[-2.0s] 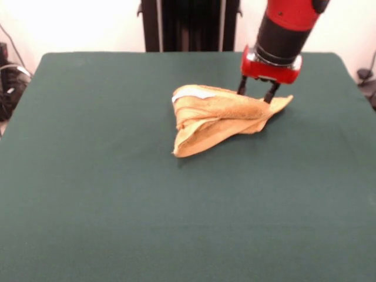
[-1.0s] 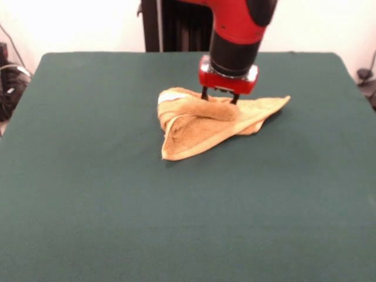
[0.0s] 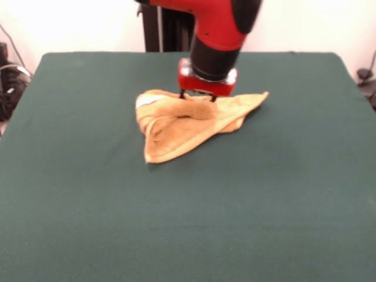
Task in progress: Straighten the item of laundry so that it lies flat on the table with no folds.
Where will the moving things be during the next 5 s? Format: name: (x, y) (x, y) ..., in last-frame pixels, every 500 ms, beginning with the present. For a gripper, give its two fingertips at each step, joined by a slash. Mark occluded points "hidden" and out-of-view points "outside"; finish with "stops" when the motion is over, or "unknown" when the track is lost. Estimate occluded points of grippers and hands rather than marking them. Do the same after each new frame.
orange towel: (189, 120) (162, 121) (151, 118) (149, 119) (145, 125) (144, 130) (141, 134) (140, 137) (135, 136) (130, 137) (130, 137)
gripper: (202, 114)/(182, 110) (154, 107)/(134, 101) (125, 95)/(104, 88) (123, 100)/(101, 93) (95, 123)/(72, 116) (90, 163)/(66, 159) (92, 176)/(68, 177) (95, 182)/(70, 186) (101, 172)/(75, 176) (73, 130)/(39, 132) (74, 94)/(37, 94)

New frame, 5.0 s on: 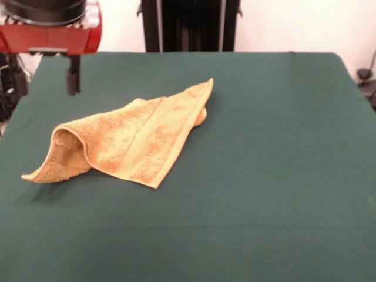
gripper: (74, 94)/(37, 94) (126, 130)/(93, 134) (146, 143)/(117, 147) (155, 127)/(129, 130) (152, 132)/(126, 134) (155, 143)/(129, 145) (171, 149)/(146, 148) (176, 174)/(154, 171) (176, 174)/(153, 170) (168, 173)/(168, 173) (170, 173)/(170, 173)

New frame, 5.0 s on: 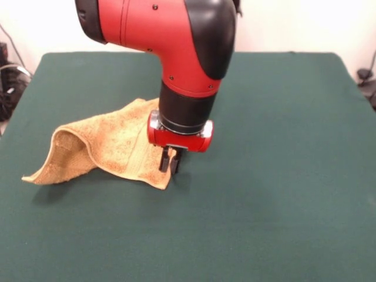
orange towel: (132, 138) (132, 138) (133, 138) (133, 138) (133, 138) (139, 141) (144, 143) (145, 144) (145, 145) (146, 146) (151, 148)
gripper: (170, 173)/(170, 173) (170, 173)/(170, 173) (170, 173)/(170, 173) (171, 173)/(171, 173) (172, 172)/(172, 172) (195, 172)/(195, 172) (216, 168)/(216, 168) (214, 170)/(214, 170) (215, 173)/(215, 173) (217, 173)/(217, 173) (222, 174)/(222, 174)

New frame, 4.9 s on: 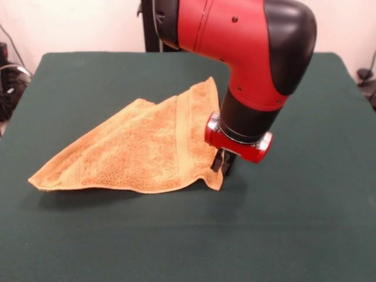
orange towel: (148, 147) (163, 152) (177, 153) (190, 153) (209, 153) (221, 153) (227, 156) (230, 159) (232, 161) stops
gripper: (219, 174)/(219, 174) (244, 176)/(244, 176) (265, 169)/(265, 169) (274, 166)/(274, 166) (301, 163)/(301, 163) (320, 154)/(320, 154) (330, 151)/(330, 151) (340, 152)/(340, 152) (337, 169)/(331, 165) (342, 195)/(320, 180) (344, 197)/(322, 182)

